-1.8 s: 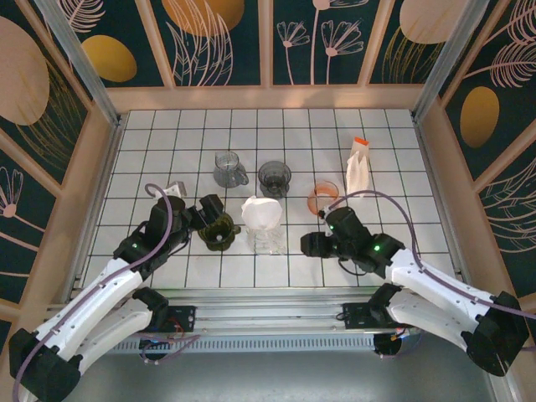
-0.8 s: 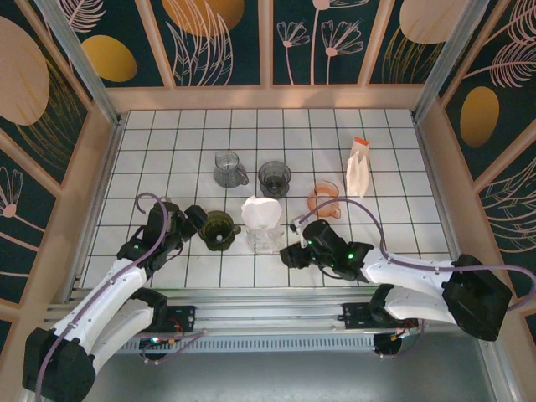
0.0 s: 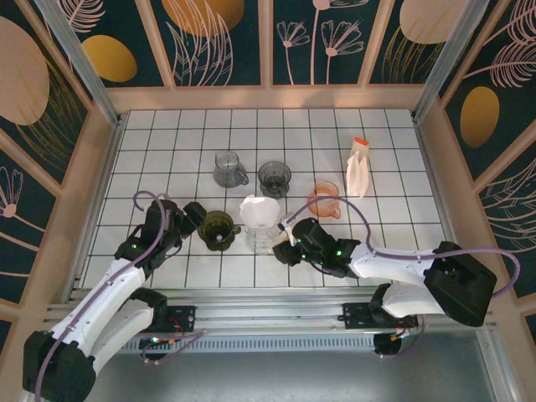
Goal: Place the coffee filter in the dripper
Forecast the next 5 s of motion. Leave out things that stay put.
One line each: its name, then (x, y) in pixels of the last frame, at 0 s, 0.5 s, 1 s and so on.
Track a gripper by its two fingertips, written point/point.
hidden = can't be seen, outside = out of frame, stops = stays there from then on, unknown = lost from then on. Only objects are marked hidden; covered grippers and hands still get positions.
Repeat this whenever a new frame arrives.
clear carafe with white filter: (262, 224) (259, 218) (255, 211) (249, 205) (236, 201) (223, 198) (218, 196) (213, 194) stops
green dripper: (218, 230) (218, 230) (218, 230) (218, 230) (212, 232) (205, 235) (204, 235) stops
robot's left gripper: (184, 224)/(200, 209) (182, 221)/(199, 207) (174, 213)/(191, 198) (170, 210)/(188, 195) (168, 206)/(187, 192) (159, 199)/(179, 184) (157, 200)/(177, 185) (157, 200)/(177, 185) (157, 201)/(178, 185) (159, 206)/(184, 188) (166, 208)/(189, 191)
robot's right gripper: (276, 247)/(283, 242) (274, 243)/(279, 239) (267, 238)/(272, 234) (261, 235)/(264, 232) (251, 233)/(254, 231) (236, 224)/(238, 222) (227, 217)/(230, 214) (224, 217)/(230, 210) (228, 222)/(239, 210) (250, 217)/(264, 207) (308, 189)/(327, 190)

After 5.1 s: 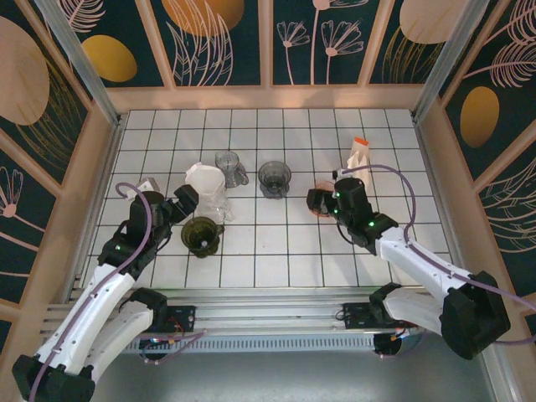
grey glass pitcher: (229, 170) (229, 170) (229, 170) (229, 170) (229, 170) (229, 170) (229, 170) (229, 170) (230, 169) (234, 166) (244, 180)
grey dripper: (274, 179) (274, 179) (274, 177) (275, 168) (271, 165) (272, 162) stops
robot's right gripper: (312, 193)/(330, 195) (268, 208)/(278, 206) (258, 197)/(265, 196) (260, 182)/(270, 181) (243, 182)/(254, 179) (257, 181)/(269, 179) (257, 182)/(269, 180) (242, 176)/(254, 174) (240, 179)/(252, 176) (242, 179)/(248, 177) (251, 192)/(256, 190)

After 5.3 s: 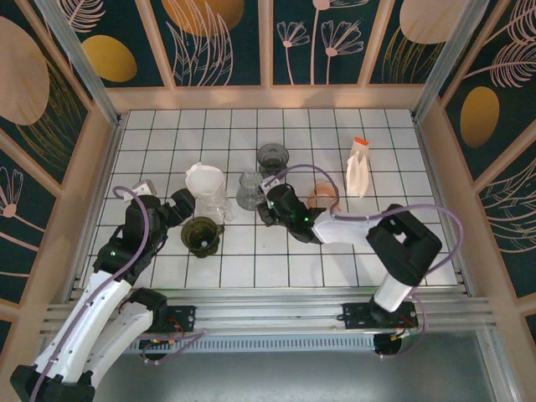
grey glass pitcher: (251, 191) (262, 219) (263, 228) stops
grey dripper: (273, 161) (273, 161) (273, 161) (273, 161) (273, 161) (273, 161) (273, 161) (272, 160) (270, 162) (262, 177) (261, 203)
robot's left gripper: (160, 208)/(185, 193) (160, 208)/(185, 193) (160, 208)/(185, 193) (159, 208)/(185, 193) (159, 208)/(184, 193) (159, 208)/(185, 193) (160, 208)/(185, 193) (160, 208)/(186, 193) (160, 208)/(186, 193) (149, 197)/(175, 182) (148, 198)/(174, 182)
robot's right gripper: (261, 204)/(266, 202) (275, 234)/(279, 231) (271, 243)/(282, 237) (272, 212)/(288, 206) (273, 178)/(289, 176) (279, 174)/(293, 172) (279, 174)/(291, 171) (279, 169)/(287, 166) (279, 173)/(282, 172) (272, 186)/(276, 183) (273, 221)/(277, 219)

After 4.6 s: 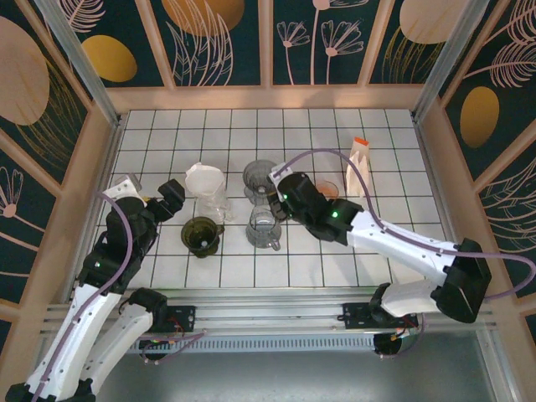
grey dripper: (260, 181) (261, 209) stops
robot's right gripper: (273, 195)/(276, 193) (273, 221)/(277, 219) (273, 225)/(277, 223) (269, 231)/(281, 224) (268, 227)/(288, 216) (333, 170)/(348, 174) (342, 165)/(354, 169) (342, 164)/(351, 167) (345, 165)/(349, 166) stops

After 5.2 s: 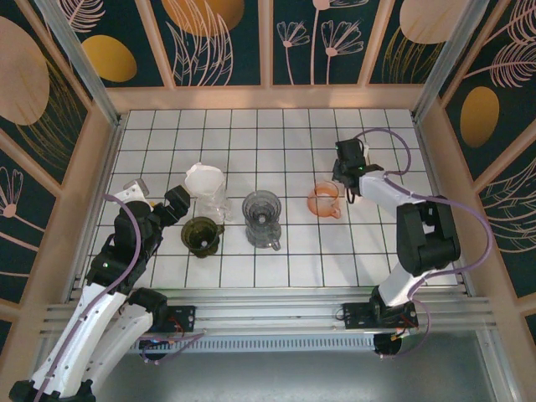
pack of paper coffee filters: (356, 173) (356, 174) (356, 174) (356, 175) (355, 175) (355, 174) (353, 176) (348, 179) stops
robot's right gripper: (347, 171)/(349, 171) (348, 172)/(349, 172) (348, 172)/(350, 172) (349, 171)/(351, 172) (350, 171)/(350, 171) (352, 169)/(352, 170) (350, 170)/(350, 170) (343, 174)/(352, 176) (336, 180)/(344, 181) (339, 174)/(345, 176) (337, 170)/(343, 174)

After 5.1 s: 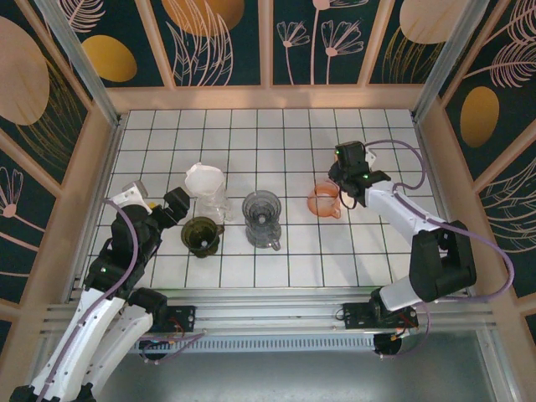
robot's right gripper: (338, 170)/(344, 175) (340, 168)/(346, 174) (338, 169)/(341, 173) (341, 169)/(341, 169) (347, 165)/(351, 169) (344, 159)/(351, 161) (340, 167)/(344, 167) (344, 166)/(348, 166) (345, 168)/(349, 167) (347, 172)/(348, 172) (351, 164)/(352, 164)

